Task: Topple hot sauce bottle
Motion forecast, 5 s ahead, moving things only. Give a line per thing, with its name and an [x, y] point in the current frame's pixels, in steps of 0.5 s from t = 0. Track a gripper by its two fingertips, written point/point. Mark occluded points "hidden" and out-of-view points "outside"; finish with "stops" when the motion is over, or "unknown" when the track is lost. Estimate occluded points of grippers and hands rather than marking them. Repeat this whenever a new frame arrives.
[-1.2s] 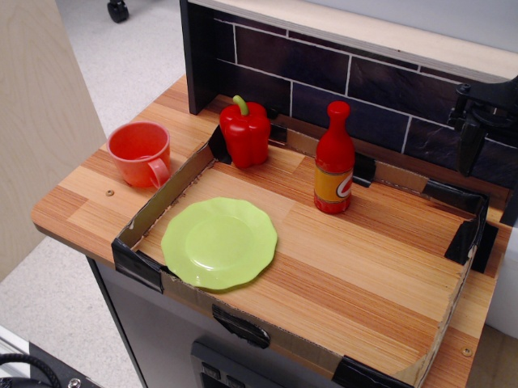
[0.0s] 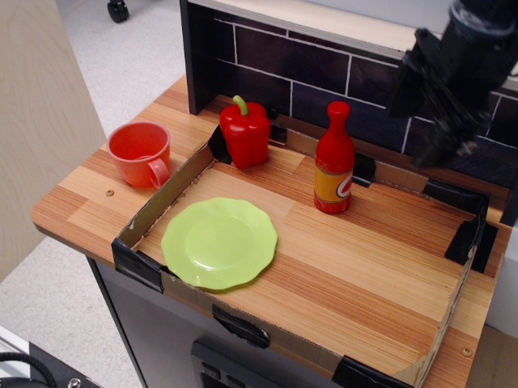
red hot sauce bottle: [334, 162] [334, 162] [334, 162] [334, 162] [334, 162] [360, 179] [407, 203] [425, 212] [415, 216] [404, 214] [397, 209]
black robot gripper: [396, 114]/[424, 165] [382, 110]/[378, 158] [364, 108]/[348, 149] [354, 113]/[340, 143] [351, 122]/[343, 138] [369, 133]/[364, 144] [403, 145]/[399, 157] [410, 160]/[405, 172] [386, 176]/[379, 187] [367, 186]/[353, 209] [359, 192]/[336, 234]

